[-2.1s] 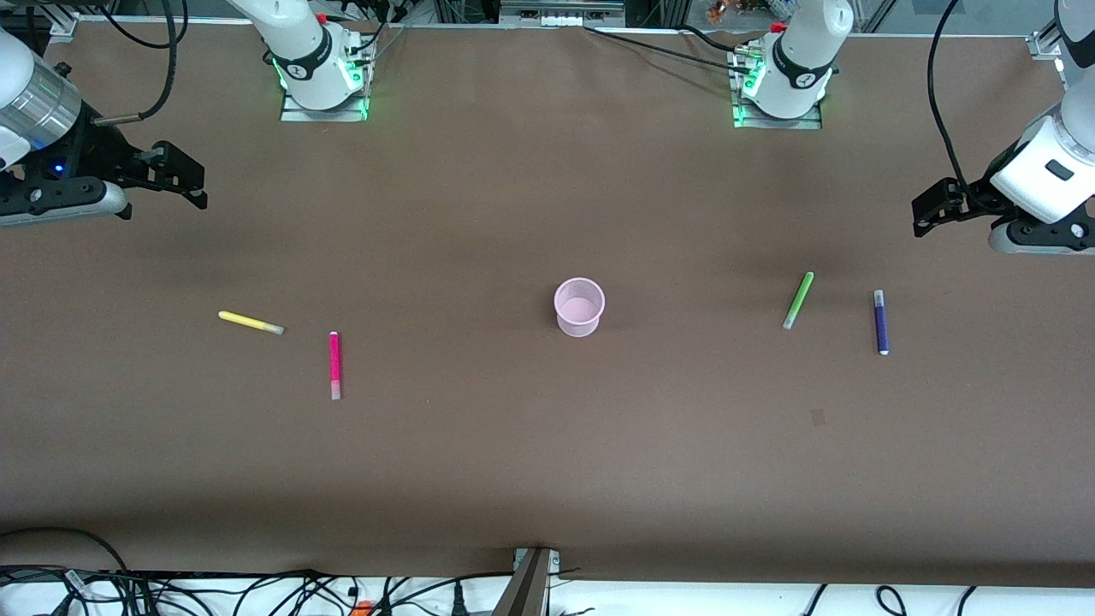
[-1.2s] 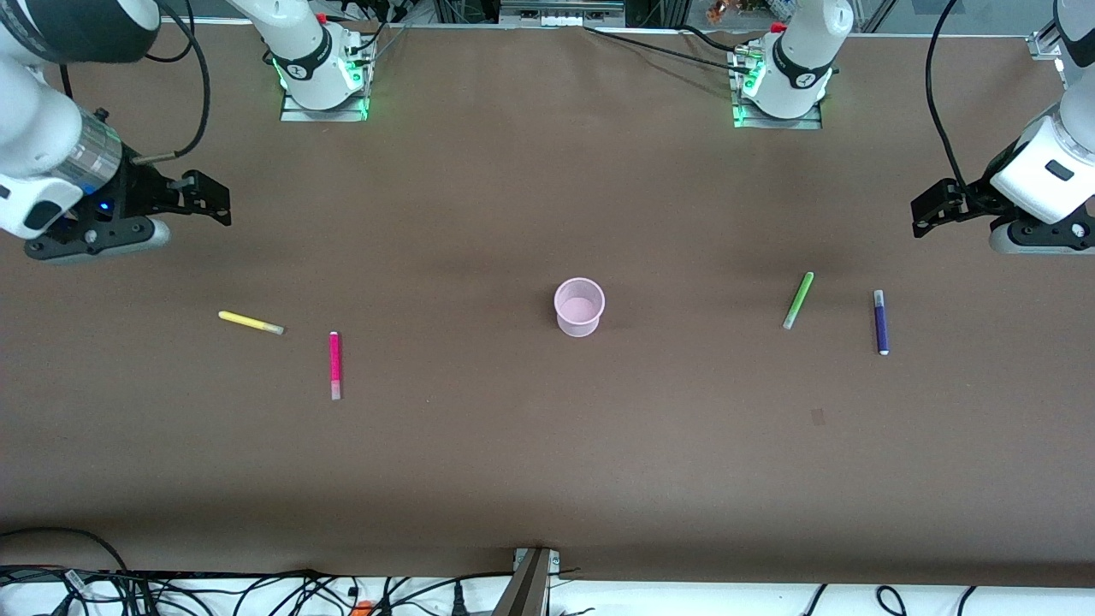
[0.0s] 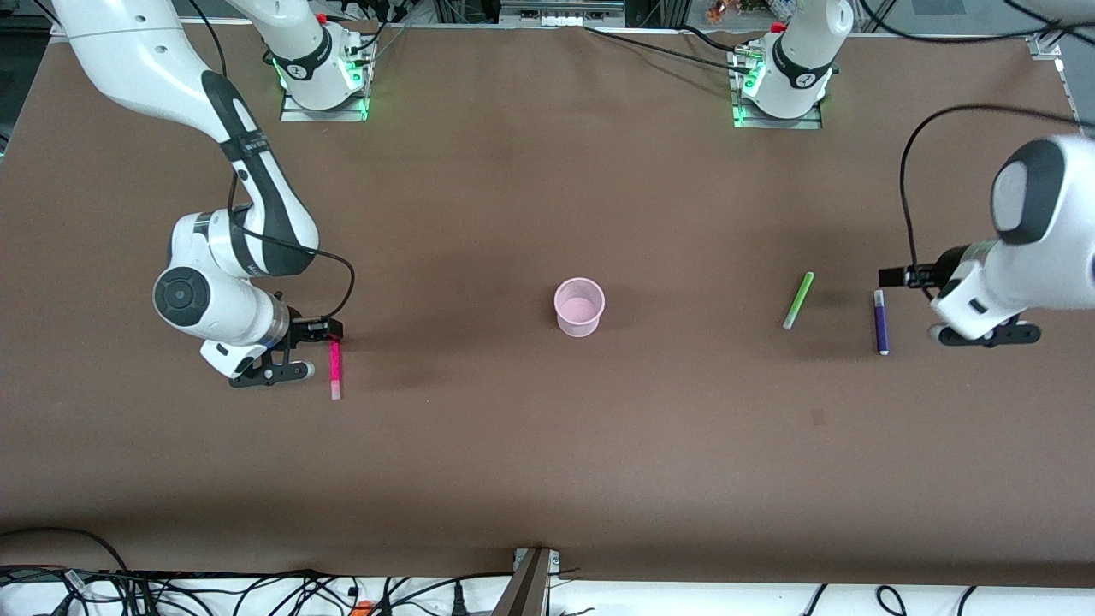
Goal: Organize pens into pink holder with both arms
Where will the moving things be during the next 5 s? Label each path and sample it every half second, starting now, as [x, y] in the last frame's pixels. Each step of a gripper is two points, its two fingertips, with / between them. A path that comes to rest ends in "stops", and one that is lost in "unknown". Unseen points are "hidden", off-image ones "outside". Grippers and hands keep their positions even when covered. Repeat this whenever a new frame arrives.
pink pen: [335, 364] [335, 364] [336, 364] [346, 359] [377, 331] [416, 303] [471, 283] [528, 277] [568, 284] [581, 287] [584, 290]
purple pen: [881, 322] [881, 322] [881, 322] [879, 322] [881, 321] [882, 318] [857, 315] [826, 317] [794, 326] [762, 331] [731, 333]
robot's left gripper: [883, 278]/[939, 276] [868, 326]/[918, 323] [858, 348]/[905, 351] [867, 345]/[895, 348] [867, 343]/[881, 345] [879, 340]/[889, 342] [866, 330]/[876, 334] [809, 333]/[817, 340] [783, 339]/[788, 349] [745, 336]/[747, 346] [700, 327]/[702, 339]
robot's right gripper: [293, 343]/[335, 338] [318, 340]/[347, 336] [329, 339]/[338, 338] [344, 329]/[353, 329] [374, 294]/[382, 295] [419, 259]/[427, 261] [472, 234]/[480, 237] [546, 235]/[552, 241] [588, 252]/[594, 258] [603, 255]/[606, 262] [603, 259]/[606, 267]

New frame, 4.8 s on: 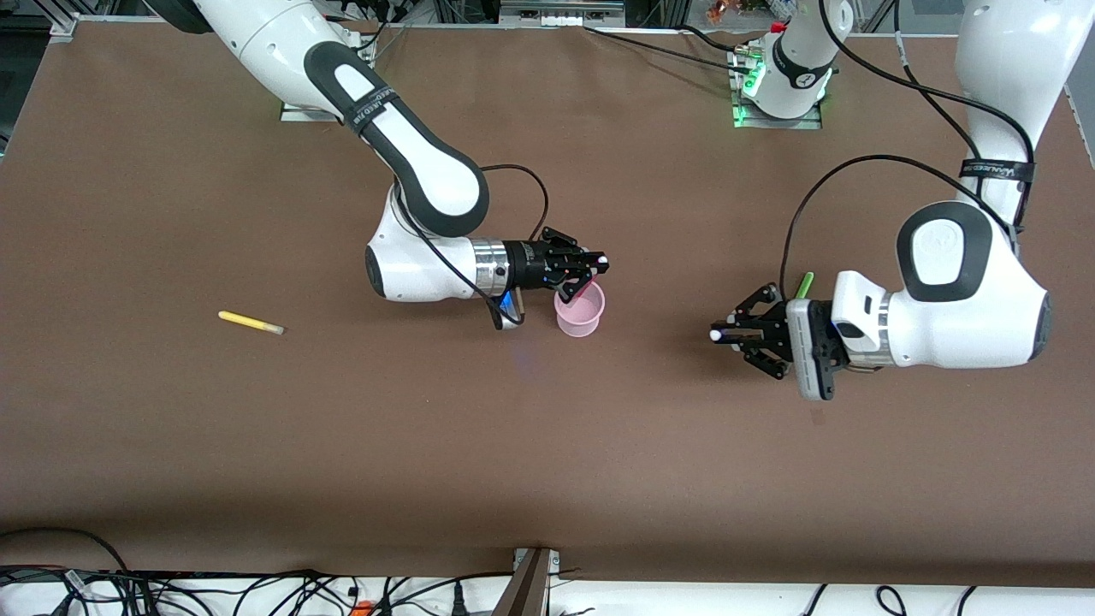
purple pen: [737, 332] [718, 336] [693, 333] [652, 321] [603, 307] [572, 300] stops
robot's left gripper: [713, 327]/[715, 338] [692, 331]/[694, 342] [673, 333]/[675, 344] [620, 310]/[621, 321] [577, 301]/[578, 312] [546, 294]/[546, 304] [549, 293]/[549, 304] [552, 286]/[551, 311] [561, 265]/[557, 317] [596, 243]/[607, 297] [661, 251]/[701, 295]
robot's right gripper: [602, 258]/[606, 266] [605, 258]/[608, 266] [589, 261]/[600, 289] [515, 286]/[539, 316] [458, 312]/[494, 331] [412, 301]/[455, 320] [384, 284]/[432, 300] [382, 285]/[432, 298] [359, 291]/[413, 302] [283, 273]/[343, 279] [198, 200]/[262, 206]

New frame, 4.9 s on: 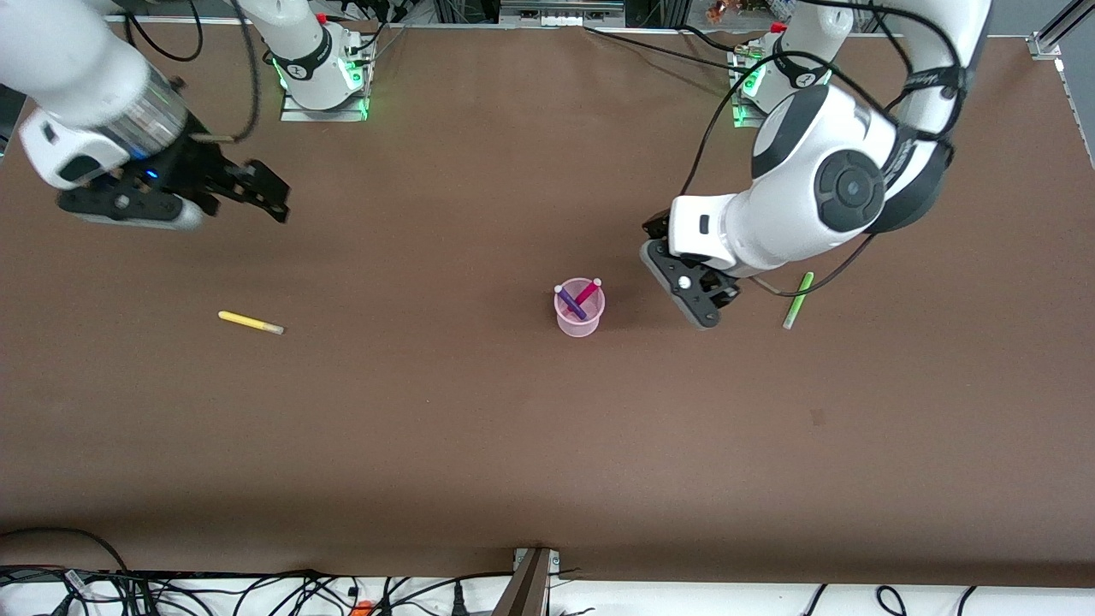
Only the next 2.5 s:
robot's left gripper: [649, 247]/[684, 294] [757, 263]/[813, 298] [827, 282]/[897, 301] [877, 277]/[948, 279] [899, 241]/[970, 243] [893, 239]/[964, 240]
robot's right gripper: [217, 210]/[280, 217] [129, 180]/[197, 182] [133, 174]/[201, 175] [127, 172]/[195, 171] [131, 173]/[199, 172] [136, 176]/[203, 174]

